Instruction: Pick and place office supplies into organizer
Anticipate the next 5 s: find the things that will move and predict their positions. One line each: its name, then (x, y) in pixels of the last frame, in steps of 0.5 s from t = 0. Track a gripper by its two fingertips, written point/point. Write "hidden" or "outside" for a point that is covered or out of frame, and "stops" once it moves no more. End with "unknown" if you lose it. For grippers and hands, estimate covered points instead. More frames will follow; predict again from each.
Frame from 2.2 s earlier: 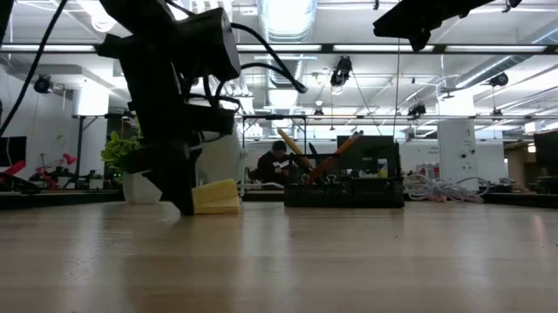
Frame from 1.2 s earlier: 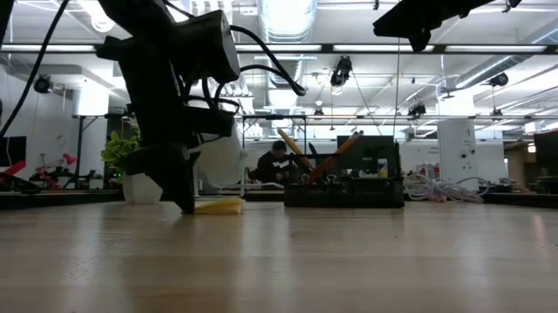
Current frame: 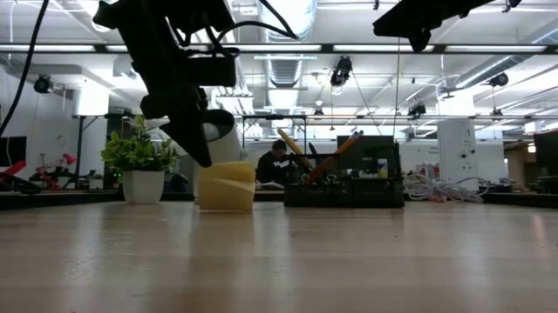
yellow sticky note pad: (227, 186) (225, 188) (222, 192) (218, 199) (218, 200) (217, 203) (219, 206) (221, 195) (229, 174) (267, 140) (295, 110)
robot's left gripper: (213, 163)/(213, 163) (209, 167)/(209, 167) (207, 171)/(207, 171) (216, 167)/(214, 168) (225, 186)/(225, 190) (222, 202)/(223, 209) (222, 210)/(222, 211) (225, 189)/(225, 189) (234, 158)/(234, 158) (270, 121)/(270, 121) (303, 85)/(303, 85)

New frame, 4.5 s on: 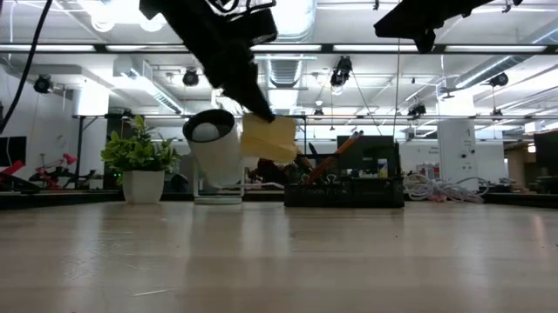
yellow sticky note pad: (269, 138) (296, 108) (301, 102) (300, 103) (299, 103) (301, 140) (303, 196) (302, 197) (302, 197) (302, 199) (302, 203)
robot's left gripper: (273, 118)/(273, 118) (303, 84)/(303, 84) (303, 83)/(303, 83) (304, 81)/(304, 81) (306, 77)/(306, 77) (303, 82)/(303, 82) (303, 79)/(303, 79) (300, 104)/(301, 101) (296, 166)/(304, 163) (293, 190)/(303, 193) (291, 201)/(300, 207)
robot's right gripper: (373, 31)/(374, 34) (381, 23)/(381, 26) (362, 26)/(359, 36) (344, 50)/(337, 56) (315, 68)/(308, 69) (329, 49)/(324, 51) (340, 54)/(330, 53) (344, 72)/(337, 73) (347, 80)/(341, 81) stops

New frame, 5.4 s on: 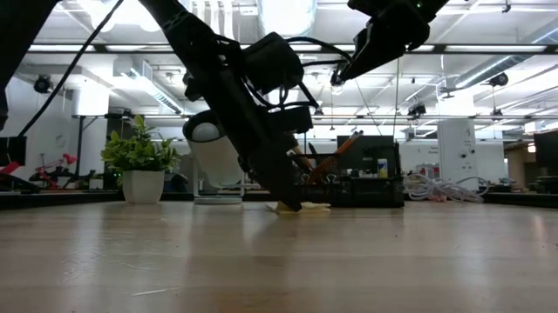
yellow sticky note pad: (302, 207) (314, 195) (322, 190) (324, 195) (324, 196) (324, 197) (324, 197) (325, 199) (340, 174) (354, 149) (364, 143)
robot's left gripper: (298, 208)/(299, 208) (300, 198)/(300, 198) (318, 165)/(318, 165) (318, 165)/(318, 165) (317, 164)/(317, 164) (303, 164)/(303, 164) (300, 157)/(300, 157) (301, 147)/(301, 147) (301, 147)/(301, 147) (298, 151)/(298, 151) (295, 144)/(295, 144)
robot's right gripper: (346, 78)/(341, 80) (347, 73)/(343, 76) (360, 57)/(359, 61) (374, 99)/(368, 105) (371, 117)/(359, 125) (348, 180)/(336, 173) (334, 212)/(326, 200) (333, 214)/(327, 207) (339, 216)/(339, 216) (351, 166)/(351, 166) (370, 133)/(370, 133)

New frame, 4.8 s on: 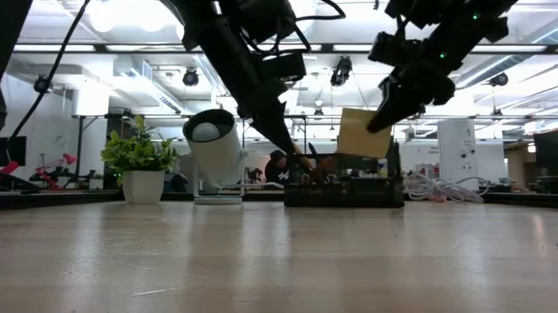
yellow sticky note pad: (364, 133) (366, 158) (367, 173) (367, 176) (367, 183) (368, 187) stops
robot's left gripper: (296, 150)/(296, 150) (289, 124)/(289, 124) (278, 108)/(278, 108) (270, 116)/(270, 116) (269, 118)/(269, 118) (268, 119)/(268, 119) (278, 53)/(278, 53) outside outside (160, 43)/(160, 43) (139, 62)/(139, 62)
robot's right gripper: (367, 133)/(367, 133) (374, 159)/(374, 159) (367, 165)/(367, 165) (369, 171)/(368, 169) (371, 175)/(369, 167) (373, 170)/(372, 163) (362, 56)/(365, 64) (419, 3)/(417, 8) (444, 42)/(444, 42) (434, 65)/(434, 65) (434, 70)/(434, 70)

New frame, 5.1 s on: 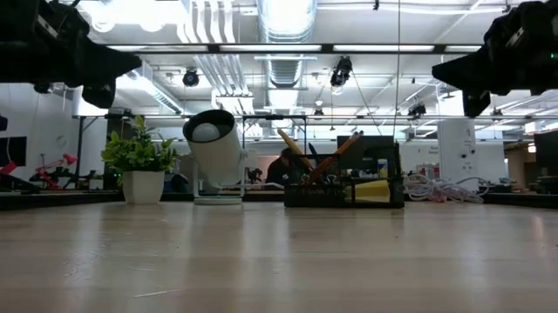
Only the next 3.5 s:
robot's left gripper: (139, 60)/(139, 60) (139, 64)/(139, 64) (135, 62)/(135, 62) (136, 67)/(136, 67) (138, 75)/(138, 75) (139, 82)/(139, 82) (139, 88)/(139, 88) (139, 88)/(139, 88)

